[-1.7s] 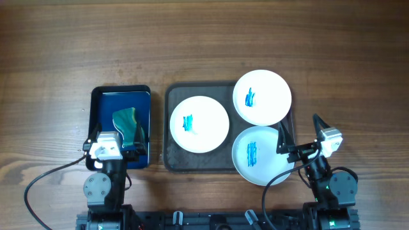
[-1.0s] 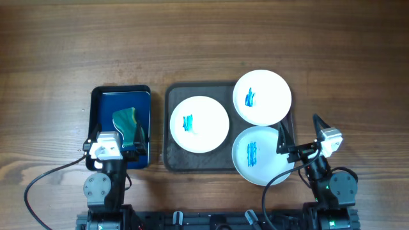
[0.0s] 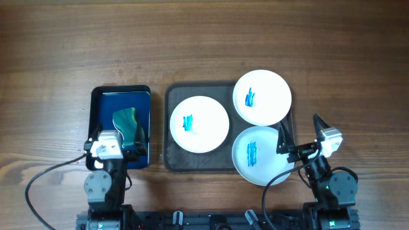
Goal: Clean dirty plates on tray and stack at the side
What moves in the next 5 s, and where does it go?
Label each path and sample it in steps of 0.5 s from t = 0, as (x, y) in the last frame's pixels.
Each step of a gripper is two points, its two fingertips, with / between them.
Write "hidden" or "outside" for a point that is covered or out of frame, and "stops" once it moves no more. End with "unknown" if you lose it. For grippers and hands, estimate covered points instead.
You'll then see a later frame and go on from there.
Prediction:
robot's left gripper: (103, 124)/(137, 122) (104, 123)/(138, 121) (123, 123)/(154, 121) (126, 120)/(157, 117) (126, 113)/(157, 111) (120, 115)/(152, 110) (114, 133)/(139, 124) (121, 122)/(137, 116) (121, 136)/(140, 127) (126, 127)/(126, 127) (126, 124)/(126, 124)
robot's right gripper: (280, 120)/(311, 114) (280, 120)/(311, 114) (280, 120)/(311, 114) (268, 129)/(294, 118) (242, 117)/(263, 114) (219, 119)/(246, 116) stops

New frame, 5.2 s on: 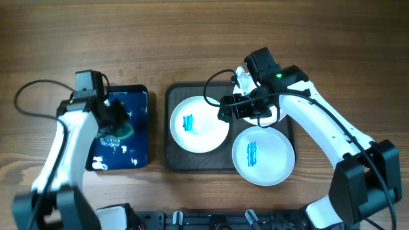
green sponge: (120, 125) (106, 130) (132, 123) (132, 123) (134, 122) (158, 119) (194, 118) (208, 121) (208, 126) (205, 127) (199, 123)
robot's left gripper: (118, 122)/(118, 122) (102, 129)/(102, 129) (129, 118)/(129, 118) (131, 119)/(131, 119) (131, 118)/(131, 117) (152, 116)/(152, 116) (200, 124)/(200, 124) (189, 117)/(189, 117) (194, 128)/(195, 128) (203, 120)/(204, 120) (187, 127)/(188, 127)
robot's right gripper: (219, 117)/(246, 114) (219, 117)/(247, 114) (226, 113)/(248, 114) (226, 118)/(238, 120) (225, 120)/(232, 121) (226, 120)/(226, 120) (226, 123)/(226, 123) stops

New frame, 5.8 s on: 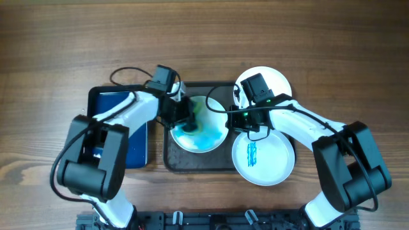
green sponge: (190, 118) (194, 118) (198, 118) (196, 118) (200, 124) (209, 123) (215, 118) (196, 116) (186, 124) (171, 126) (155, 126)
robot's left gripper: (193, 121)/(193, 121) (189, 112)/(189, 112) (216, 123)/(217, 123) (195, 119)/(196, 119) (202, 126)/(202, 126) (210, 129)/(210, 129) (215, 117)/(215, 117) (187, 114)/(187, 114) (184, 125)/(184, 125) (180, 120)/(181, 120) (152, 122)/(152, 122)

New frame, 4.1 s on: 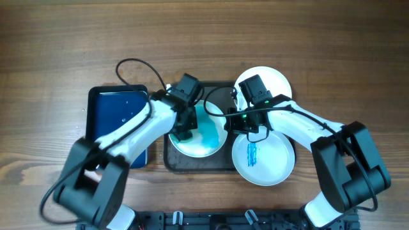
green sponge: (184, 126) (168, 126) (150, 127) (135, 129) (125, 130) (118, 130) (88, 128) (68, 131) (66, 134) (65, 135) (62, 137)
white plate: (198, 128) (197, 127) (196, 123) (206, 118) (215, 105) (200, 104) (178, 98) (147, 89) (125, 89) (120, 93) (118, 95)
robot's left gripper: (182, 125)/(183, 125) (178, 122)/(178, 122) (149, 122)/(149, 122) (132, 124)/(132, 124) (117, 127)/(117, 127) (117, 126)/(118, 126) (86, 116)/(86, 116) (58, 128)/(59, 128) (61, 128)/(61, 128) (56, 133)/(57, 133) (55, 134)/(55, 134)
robot's right gripper: (226, 127)/(226, 127) (226, 127)/(226, 127) (224, 119)/(224, 119) (238, 110)/(238, 110) (250, 102)/(250, 102) (229, 88)/(229, 88) (205, 91)/(205, 91) (175, 77)/(175, 76) (143, 74)/(143, 73) (133, 73)/(133, 73) (130, 67)/(130, 67)

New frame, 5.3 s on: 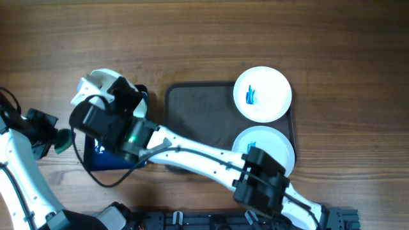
green sponge: (60, 139) (62, 138) (63, 138) (63, 137) (64, 137) (64, 137) (64, 137) (64, 137) (79, 128) (107, 115) (116, 116)
white plate: (117, 96) (121, 92) (123, 89) (127, 90) (132, 92) (133, 94) (132, 96) (132, 98) (201, 69) (312, 61) (339, 91)
robot's left gripper: (54, 134)/(54, 134) (56, 133)/(56, 133) (56, 133)/(57, 132) (57, 132)/(57, 132) (57, 132)/(57, 132) (57, 132)/(57, 131) (57, 132)/(57, 132) (57, 132)/(57, 132) (68, 122)/(68, 122) (111, 109)/(111, 109) (111, 110)/(112, 110)
robot's right gripper: (120, 79)/(120, 78) (118, 75)/(118, 75) (119, 73)/(119, 72) (119, 73)/(119, 72) (134, 80)/(134, 80) (136, 49)/(136, 48) (116, 53)/(116, 53) (136, 81)/(136, 80) (242, 29)/(242, 29) (360, 68)/(360, 68) (367, 104)/(372, 112)

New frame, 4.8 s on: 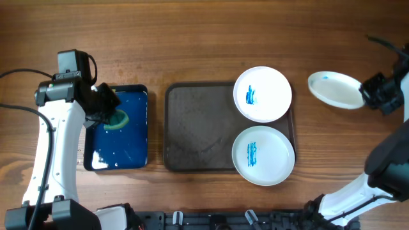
green sponge: (114, 115) (120, 118) (127, 121) (130, 125) (138, 126) (148, 127) (147, 127) (136, 125) stops
white plate: (337, 90) (342, 91) (346, 93) stops
black tub of blue water: (117, 127) (117, 127) (117, 127) (117, 127) (122, 127) (129, 127) stops
robot's left gripper: (111, 110)/(112, 110) (108, 111)/(109, 110) (118, 121)/(118, 121) (130, 122)/(130, 122) (141, 123)/(141, 123) (155, 123)/(155, 123) (150, 125)/(151, 125) (136, 117)/(136, 117) (133, 114)/(133, 114) stops
robot's right gripper: (366, 102)/(366, 102) (357, 92)/(364, 101) (334, 55)/(334, 55) (281, 70)/(281, 70) (279, 71)/(280, 71) (279, 72)/(280, 72) (282, 75)/(282, 75) (273, 74)/(303, 78) (266, 83)/(294, 90) (274, 81)/(302, 89) (275, 86)/(291, 90)

